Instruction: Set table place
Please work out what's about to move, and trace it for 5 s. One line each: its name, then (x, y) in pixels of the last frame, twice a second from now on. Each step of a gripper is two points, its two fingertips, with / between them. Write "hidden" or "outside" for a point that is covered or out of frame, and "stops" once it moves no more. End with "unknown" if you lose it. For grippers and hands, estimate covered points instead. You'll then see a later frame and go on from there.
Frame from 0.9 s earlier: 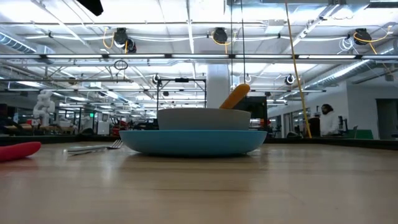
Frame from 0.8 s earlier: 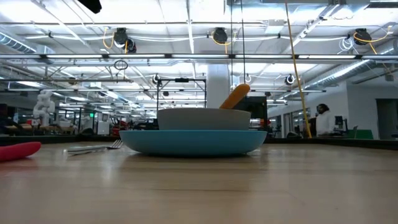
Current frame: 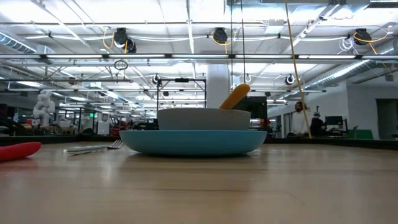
robot's left gripper: outside outside outside (92, 8)/(92, 7) (118, 21)/(118, 19) (129, 35)/(129, 34) (130, 44)/(130, 43) (124, 52)/(124, 51) (113, 58)/(112, 57) (106, 76)/(106, 75) (106, 78)/(105, 78)
robot's right gripper: outside outside outside outside outside (310, 7)/(306, 14) (299, 20)/(293, 28) (309, 20)/(302, 29) (324, 26)/(314, 35) (337, 32)/(324, 41) (335, 41)/(322, 49)

